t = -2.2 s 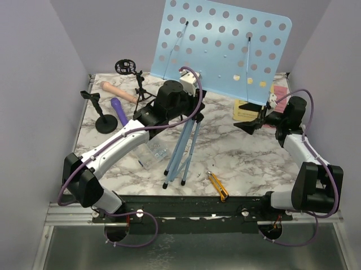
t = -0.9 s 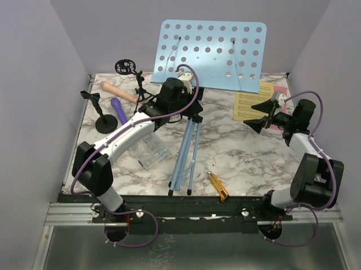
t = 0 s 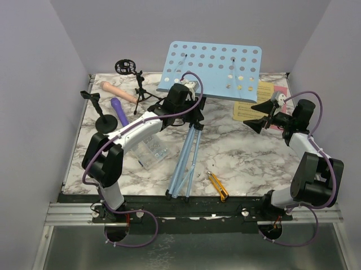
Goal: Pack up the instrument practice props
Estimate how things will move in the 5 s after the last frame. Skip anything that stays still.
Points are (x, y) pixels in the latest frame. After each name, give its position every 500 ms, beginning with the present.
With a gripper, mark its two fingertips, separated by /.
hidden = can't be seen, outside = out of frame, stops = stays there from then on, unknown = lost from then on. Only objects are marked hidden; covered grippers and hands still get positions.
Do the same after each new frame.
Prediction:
light blue music stand: (204, 99) (204, 105) (202, 109) (200, 113) (199, 118) (200, 121) stops
robot's left gripper: (201, 117)/(203, 117) (201, 122)/(203, 122) (200, 124)/(202, 124) (197, 127)/(199, 127) (196, 131)/(198, 131) (198, 131)/(199, 130) (198, 125)/(204, 125) (197, 116)/(207, 116) (188, 129)/(197, 129) (190, 151)/(190, 151) (194, 158)/(194, 158)
robot's right gripper: (244, 121)/(251, 107) (244, 121)/(252, 107) (245, 122)/(253, 109) (248, 122)/(256, 109) (249, 122)/(257, 109) (249, 122)/(257, 109) (250, 121)/(258, 109) (251, 121)/(260, 109) (252, 121)/(261, 109) (253, 122)/(263, 109) (255, 121)/(265, 109)

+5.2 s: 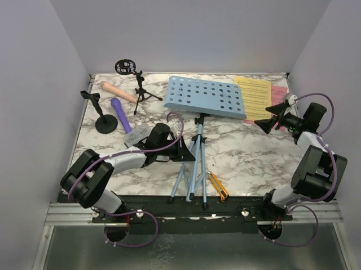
robot's left gripper: (195, 159)/(195, 159) (190, 164)/(190, 164) (184, 156)/(189, 156) (191, 161)/(193, 161) (195, 164)/(196, 164) (194, 166)/(196, 166) (181, 150)/(192, 152) (157, 114)/(172, 117) (149, 108)/(164, 110) (146, 107)/(162, 110) (144, 110)/(160, 113)
robot's right gripper: (255, 121)/(266, 109) (255, 121)/(265, 109) (255, 121)/(265, 109) (255, 121)/(265, 109) (255, 122)/(265, 109) (254, 122)/(264, 110) (255, 123)/(266, 109) (265, 107)/(282, 98) (269, 100)/(287, 94) (269, 102)/(286, 97) (267, 105)/(283, 98)

